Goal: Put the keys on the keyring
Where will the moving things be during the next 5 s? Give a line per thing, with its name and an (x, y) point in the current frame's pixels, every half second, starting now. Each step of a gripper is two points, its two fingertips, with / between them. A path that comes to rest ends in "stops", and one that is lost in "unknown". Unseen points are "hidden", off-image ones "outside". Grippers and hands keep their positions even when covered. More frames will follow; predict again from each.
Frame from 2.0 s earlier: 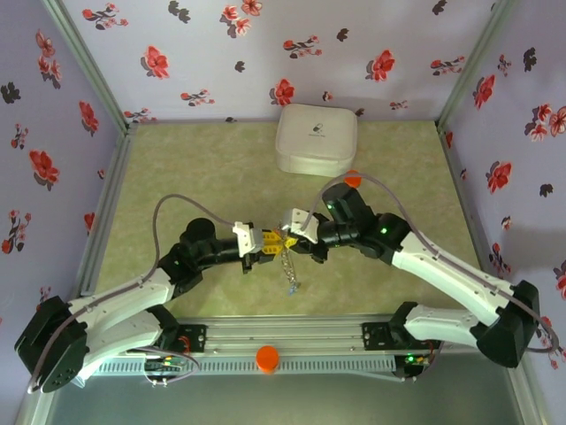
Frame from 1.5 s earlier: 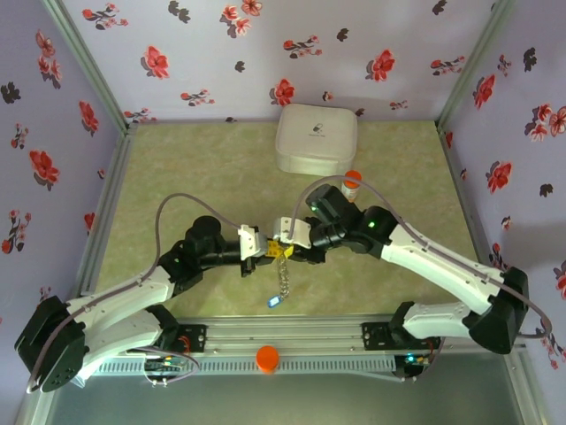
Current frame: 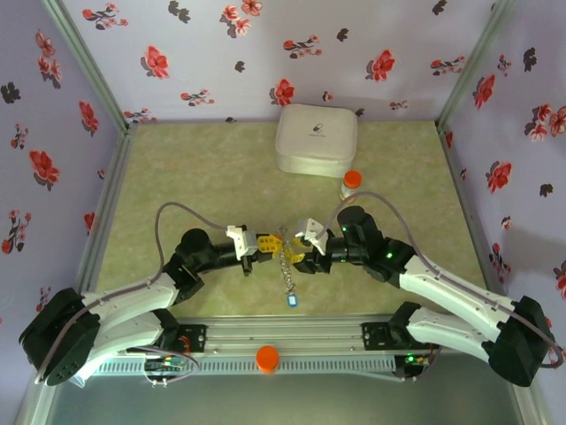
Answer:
large metal keyring with tagged keys: (285, 260) (281, 252) (282, 252) (287, 256) (292, 258) (249, 246) (246, 259) (257, 273) stops
robot's left gripper: (283, 244)/(283, 244) (281, 237)/(281, 237) (282, 235)/(282, 235) (282, 246)/(282, 246) (275, 233)/(280, 258) (184, 199)/(216, 204) (163, 207)/(197, 204) (138, 207)/(172, 200) (145, 211)/(178, 207) (152, 205)/(182, 201) (150, 200)/(181, 195)
robot's right gripper: (290, 259)/(293, 245) (286, 248)/(287, 245) (285, 244)/(285, 244) (290, 244)/(290, 244) (297, 244)/(297, 244) (255, 234)/(256, 234) (277, 259)/(277, 258) (305, 247)/(312, 229) (384, 207)/(407, 209) (384, 196)/(406, 200) (384, 195)/(406, 199)

